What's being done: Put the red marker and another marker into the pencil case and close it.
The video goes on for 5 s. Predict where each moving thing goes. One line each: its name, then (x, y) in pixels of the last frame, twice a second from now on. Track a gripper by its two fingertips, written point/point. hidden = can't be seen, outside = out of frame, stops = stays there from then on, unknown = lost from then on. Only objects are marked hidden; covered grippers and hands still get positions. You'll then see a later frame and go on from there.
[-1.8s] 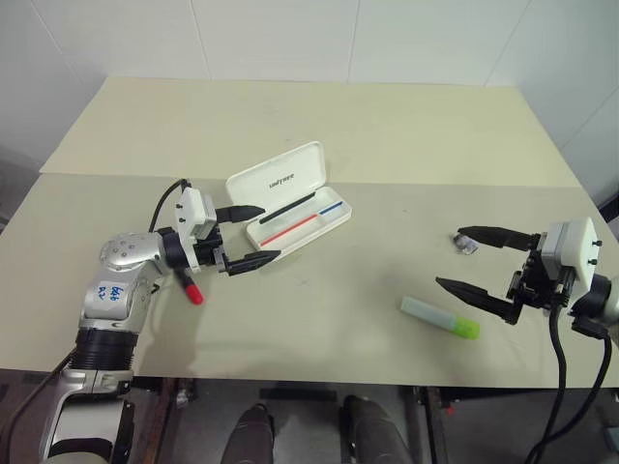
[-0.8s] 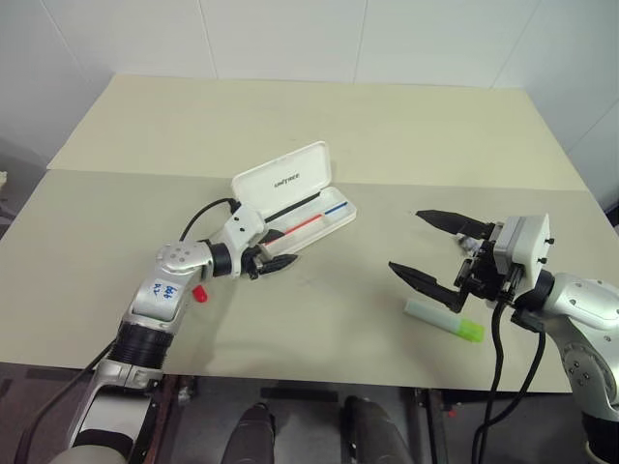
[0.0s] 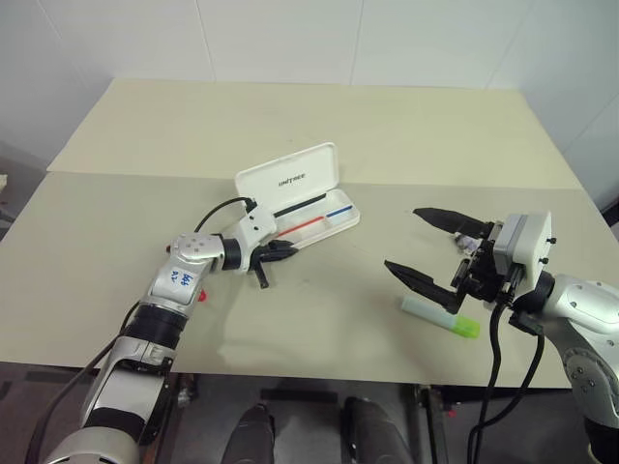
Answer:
white pencil case: (297, 201) (312, 220) (314, 244) (323, 252) (333, 255) stops
red marker: (184, 276) (184, 276) (184, 276) (184, 276) (184, 276) (184, 276) (184, 276) (187, 272) (184, 272) (213, 245) (266, 200)
left gripper: (294, 243)/(299, 249) (297, 261)/(301, 269) (289, 285)/(292, 294) (299, 292)/(299, 306) (311, 291)/(309, 312) (280, 258)/(292, 302) (182, 252)/(238, 258) (160, 269)/(215, 261) (171, 273)/(196, 269) (207, 245)/(219, 248) (260, 198)/(270, 208)
right gripper: (413, 211)/(384, 261) (417, 207)/(389, 259) (423, 218)/(396, 269) (424, 228)/(398, 279) (420, 235)/(397, 286) (403, 235)/(384, 286) (391, 233)/(377, 285) (387, 229)/(374, 281) (387, 227)/(374, 278) (402, 223)/(385, 273) (428, 217)/(406, 265)

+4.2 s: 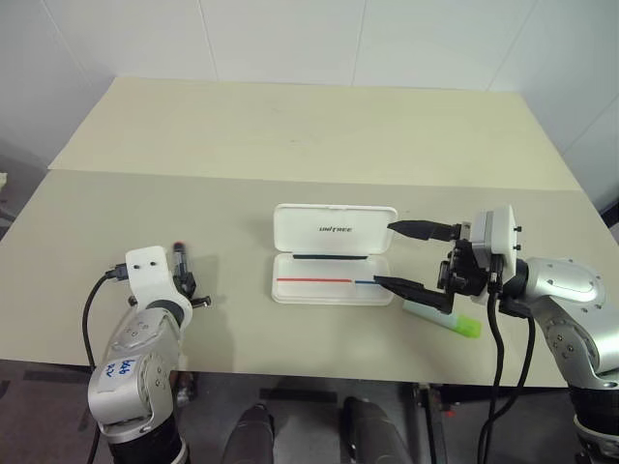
red marker: (182, 272) (234, 227) (286, 182) (325, 240) (334, 266) (335, 264) (333, 264) (331, 264) (328, 262) stops
green highlighter: (441, 318) (444, 319) (446, 320) (447, 320) (447, 320) (447, 320) (447, 320) (446, 320) (444, 318) (441, 316) (438, 298)
left gripper: (176, 274)/(189, 272) (228, 226)/(239, 232) (281, 179)/(290, 192) (321, 236)/(321, 248) (328, 258)/(328, 273) (331, 258)/(331, 273) (336, 254)/(335, 283) (328, 245)/(326, 295) (273, 225)/(269, 282) (269, 236)/(258, 294) (262, 238)/(252, 294)
right gripper: (387, 226)/(373, 277) (412, 220)/(394, 270) (438, 215)/(414, 262) (459, 219)/(429, 269) (462, 218)/(429, 267) (454, 213)/(421, 263) (451, 216)/(418, 263) (454, 231)/(423, 274) (485, 288)/(461, 322) (475, 298)/(456, 329) (468, 285)/(453, 314)

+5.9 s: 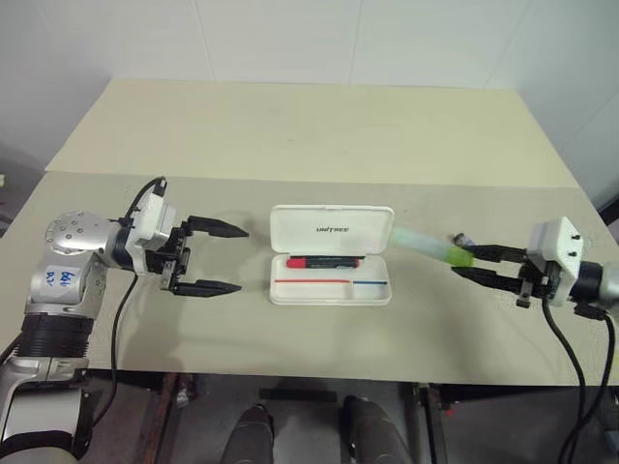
green highlighter: (432, 247) (349, 269) (316, 281) (311, 284) (308, 290) stops
small grey eraser: (464, 243) (464, 243) (464, 243) (464, 243) (464, 243) hidden hidden hidden (464, 243) (466, 242) (455, 230)
left gripper: (250, 234)/(242, 287) (245, 255)/(238, 308) (248, 272)/(238, 325) (248, 276)/(238, 329) (245, 273)/(237, 326) (247, 271)/(238, 324) (252, 270)/(243, 322) (265, 248)/(261, 300) (285, 223)/(284, 275) (292, 215)/(292, 267) (294, 214)/(294, 268)
right gripper: (461, 248)/(451, 269) (377, 264)/(372, 285) (341, 273)/(339, 293) (335, 276)/(333, 294) (330, 275)/(329, 297) (321, 243)/(317, 280) (330, 224)/(324, 272) (415, 205)/(396, 245) (465, 223)/(436, 248) (470, 233)/(450, 247) (457, 224)/(445, 233)

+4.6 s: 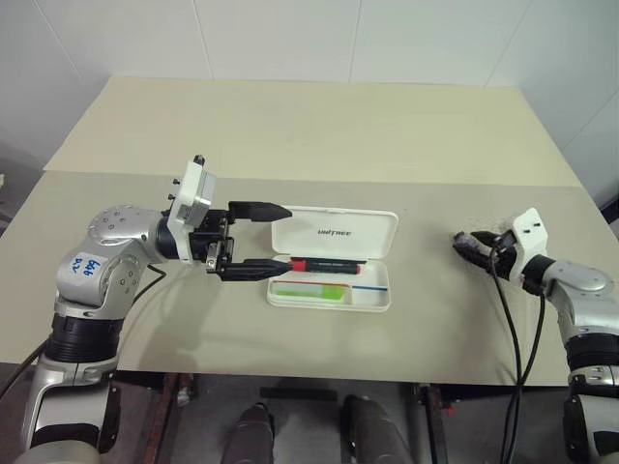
small grey eraser: (466, 242) (452, 227) (382, 274) (369, 291) (368, 294) (370, 298) stops
left gripper: (292, 215)/(293, 267) (294, 214)/(294, 269) (275, 241)/(272, 294) (276, 252)/(269, 305) (275, 254)/(269, 307) (275, 254)/(269, 307) (269, 250)/(266, 302) (261, 245)/(261, 261) (265, 196)/(265, 201) (280, 201)/(280, 205) (287, 204)/(288, 208)
right gripper: (470, 233)/(453, 246) (454, 221)/(443, 230) (382, 267)/(376, 280) (368, 284)/(364, 298) (368, 288)/(363, 302) (358, 268)/(355, 306) (381, 246)/(373, 292) (409, 237)/(398, 283) (409, 231)/(396, 276) stops

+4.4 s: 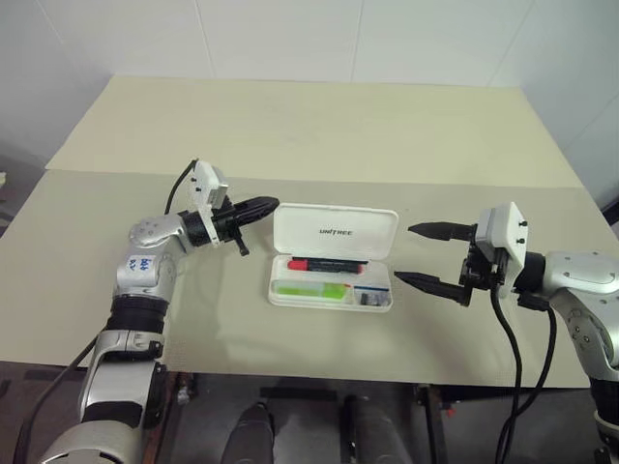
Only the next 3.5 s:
white pencil case: (334, 258) (334, 260) (334, 262) (333, 273) (331, 281) stops
left gripper: (279, 200)/(279, 204) (286, 203)/(286, 208) (293, 207)/(294, 211) (297, 225)/(297, 229) (295, 267)/(295, 271) (296, 285)/(295, 290) (307, 282)/(306, 287) (314, 263)/(314, 267)
right gripper: (408, 228)/(394, 273) (407, 229)/(392, 273) (406, 231)/(391, 274) (406, 233)/(390, 276) (406, 237)/(390, 280) (403, 240)/(389, 286) (400, 238)/(385, 283) (399, 236)/(382, 281)

